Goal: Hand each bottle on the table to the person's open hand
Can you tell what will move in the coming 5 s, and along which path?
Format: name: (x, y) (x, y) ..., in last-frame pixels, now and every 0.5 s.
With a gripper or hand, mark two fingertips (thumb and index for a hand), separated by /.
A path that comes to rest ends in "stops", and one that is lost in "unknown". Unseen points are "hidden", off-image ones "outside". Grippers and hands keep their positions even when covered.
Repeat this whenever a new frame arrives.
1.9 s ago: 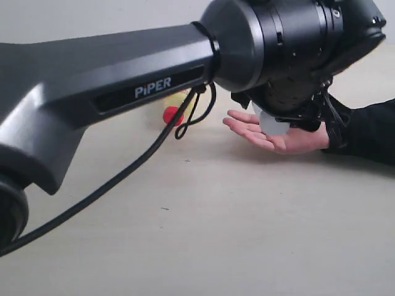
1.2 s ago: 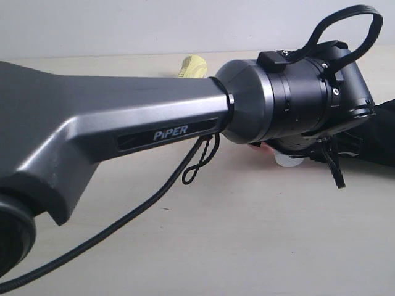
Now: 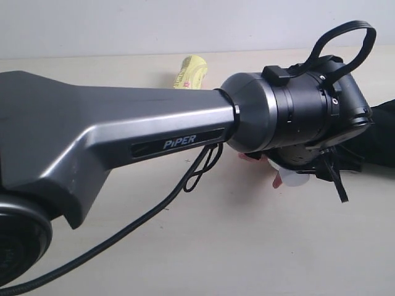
white-capped bottle: (286, 137) (278, 130) (275, 126) hidden hidden hidden hidden hidden hidden hidden hidden
person's hand: (278, 106)/(244, 134) (274, 103)/(242, 128) (272, 101)/(242, 123) outside outside outside outside outside outside (338, 0)/(315, 1) (281, 63)/(244, 78)
robot's left gripper: (263, 155)/(312, 169) (253, 154)/(301, 173) (256, 146)/(305, 165) (264, 104)/(315, 126) (290, 82)/(291, 82) (122, 92)/(123, 93) (24, 123)/(25, 123) outside/(0, 141) (57, 120)/(58, 120) (91, 91)/(91, 91) (129, 79)/(130, 79)

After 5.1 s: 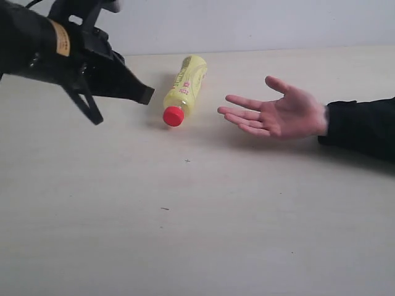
yellow bottle with red cap: (186, 89) (186, 89) (186, 89) (186, 89) (186, 89) (187, 81) (189, 69) (198, 57) (223, 65) (254, 74) (270, 85)
person's hand: (267, 79)/(226, 97) (268, 82)/(225, 101) (268, 82)/(225, 100) (268, 82)/(226, 100) (268, 81)/(226, 99) (269, 81)/(226, 100) (269, 81)/(226, 101) (269, 82)/(226, 102) (270, 83)/(226, 102) (273, 84)/(229, 105) (277, 87)/(232, 109)
robot's left gripper: (129, 81)/(129, 82) (124, 46)/(124, 46) (149, 56)/(175, 66) (157, 58)/(191, 65) (173, 75)/(208, 83) (176, 89)/(203, 96) (175, 80)/(203, 86) (186, 66)/(218, 70) (205, 70)/(241, 67) (247, 78)/(284, 70) (263, 81)/(302, 70)

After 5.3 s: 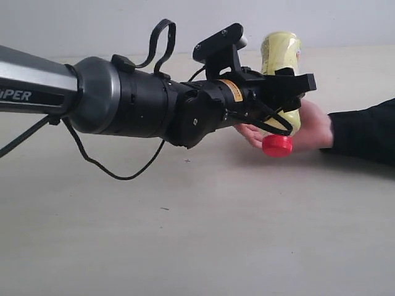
yellow bottle with red cap: (280, 91) (290, 103) (282, 119) (274, 133) (273, 132) (272, 131) (274, 123) (279, 103) (327, 26) hidden hidden
person's hand: (279, 88)/(235, 111) (283, 96)/(244, 122) (280, 97)/(235, 119) (278, 99)/(228, 118) (278, 100)/(233, 122) (278, 101)/(238, 125) (276, 96)/(237, 121) (285, 70)/(239, 97) (327, 13)/(287, 19) outside outside
robot's left gripper: (264, 103)/(303, 91) (275, 116)/(314, 97) (262, 138)/(298, 121) (261, 144)/(297, 129) (259, 144)/(300, 129) (257, 148)/(303, 130) (251, 138)/(299, 121) (247, 99)/(298, 81) outside (106, 49)/(106, 49) (3, 93)/(3, 94)

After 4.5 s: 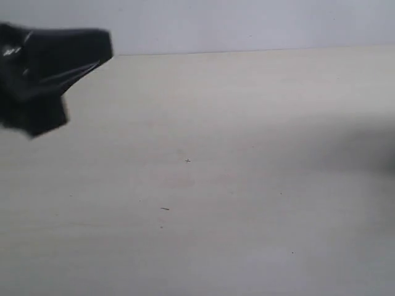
robot's left gripper: (106, 49)/(106, 49) (3, 93)/(3, 94) outside outside outside outside stops

